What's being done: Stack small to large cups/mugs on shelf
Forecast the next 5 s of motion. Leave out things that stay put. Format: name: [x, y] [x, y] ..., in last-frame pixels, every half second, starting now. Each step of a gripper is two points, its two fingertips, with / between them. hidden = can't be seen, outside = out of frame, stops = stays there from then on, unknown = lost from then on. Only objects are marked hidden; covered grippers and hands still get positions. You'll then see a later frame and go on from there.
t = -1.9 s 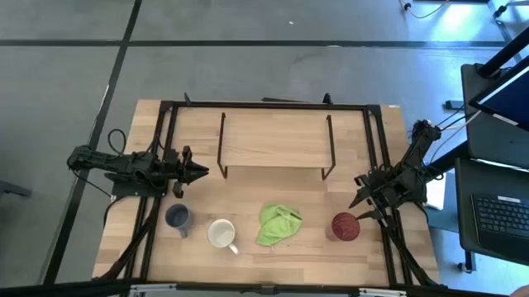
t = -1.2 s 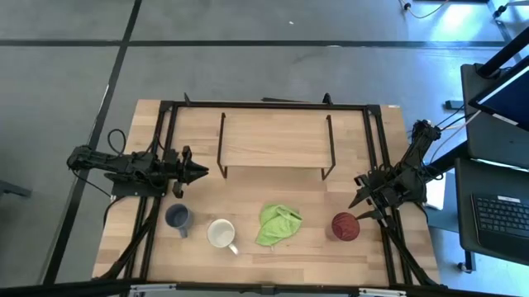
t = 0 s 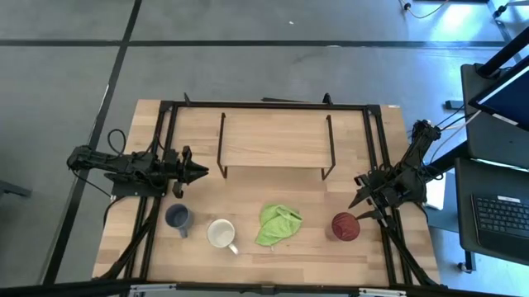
robot's left gripper: [209, 170]/[209, 173] [209, 170]/[209, 173] [209, 170]/[209, 173] [209, 170]/[209, 173] [209, 170]/[209, 173] [209, 170]/[209, 173] [209, 170]/[209, 173] [209, 170]/[208, 173] [200, 159]/[199, 162] [196, 167]/[195, 170] [219, 173]/[219, 176]
robot's right gripper: [355, 219]/[350, 208] [361, 182]/[358, 171] [355, 168]/[358, 154] [367, 158]/[367, 146] [375, 168]/[373, 156] [368, 169]/[366, 157] [380, 167]/[375, 156] [362, 182]/[358, 171] [353, 180]/[351, 169] [348, 175]/[348, 164] [348, 175]/[348, 165]

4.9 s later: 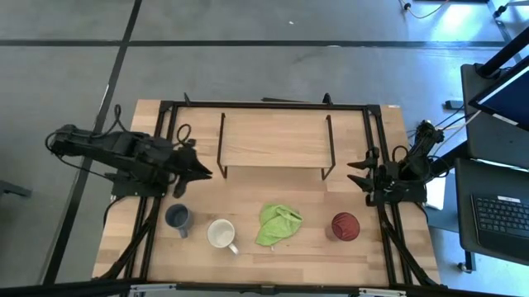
robot's left gripper: [213, 174]/[213, 177] [225, 162]/[225, 165] [231, 152]/[231, 156] [211, 186]/[211, 189] [206, 200]/[206, 203] [206, 207]/[207, 210] [178, 192]/[180, 197] [176, 199]/[176, 208] [175, 203]/[175, 212] [176, 201]/[177, 207] [183, 204]/[183, 204]

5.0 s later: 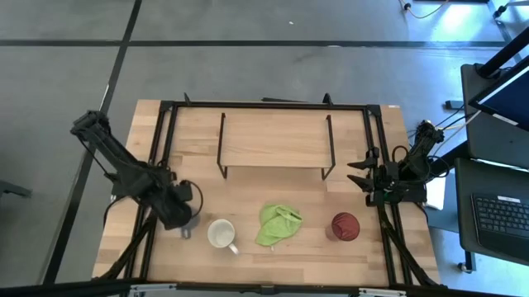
small grey-blue mug: [187, 220] [203, 182] [231, 139] [239, 139] [245, 140] [243, 142] [243, 141] [241, 143] stops
robot's left gripper: [183, 204]/[183, 204] [203, 164]/[203, 164] [230, 123]/[230, 124] [239, 130]/[239, 130] [246, 123]/[246, 123] [244, 126]/[244, 126] [243, 124]/[243, 125] [242, 128]/[242, 128] [240, 130]/[240, 130] [243, 128]/[243, 131] [241, 124]/[241, 127]

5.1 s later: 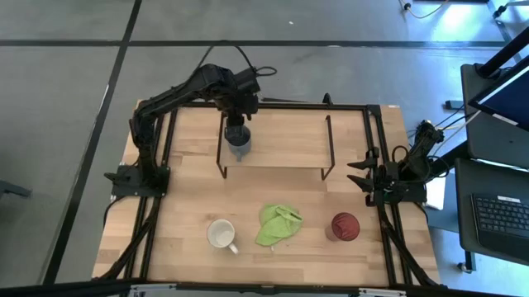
robot's left gripper: [242, 121]/[242, 125] [226, 145]/[226, 149] [191, 202]/[194, 206] [202, 222]/[206, 226] [211, 226]/[215, 230] [209, 223]/[214, 227] [204, 226]/[210, 229] [203, 233]/[209, 234] [208, 233]/[209, 233] [214, 216]/[215, 216] [213, 214]/[216, 217]

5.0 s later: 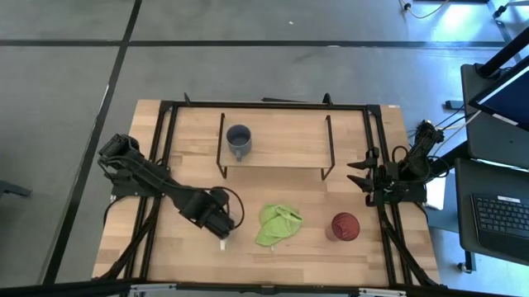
large white and teal mug: [222, 229] [223, 227] [223, 227] [222, 227] [223, 226] [236, 214] [253, 195] [263, 171] [271, 148] [271, 140] [270, 137]
robot's left gripper: [213, 213]/[216, 217] [206, 225]/[211, 226] [208, 225]/[213, 225] [210, 227]/[215, 228] [215, 224]/[216, 224] [226, 217]/[227, 218] [241, 184]/[242, 184] [262, 157]/[263, 157] [260, 135]/[261, 135] [264, 129]/[265, 129] [259, 127]/[260, 127]

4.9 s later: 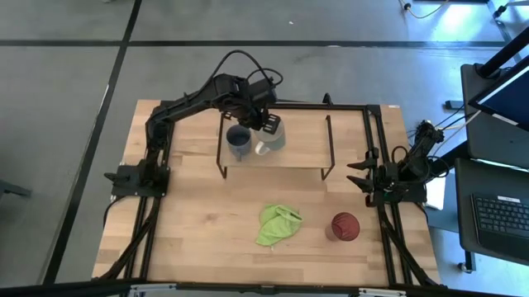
robot's left gripper: [259, 127]/[260, 127] [258, 125]/[259, 125] [263, 128]/[263, 128] [260, 129]/[261, 129] [260, 128]/[262, 129] [262, 128]/[265, 129] [261, 129]/[264, 130] [260, 126]/[263, 128] [252, 120]/[256, 122] [254, 146]/[256, 148] [252, 150]/[252, 150]

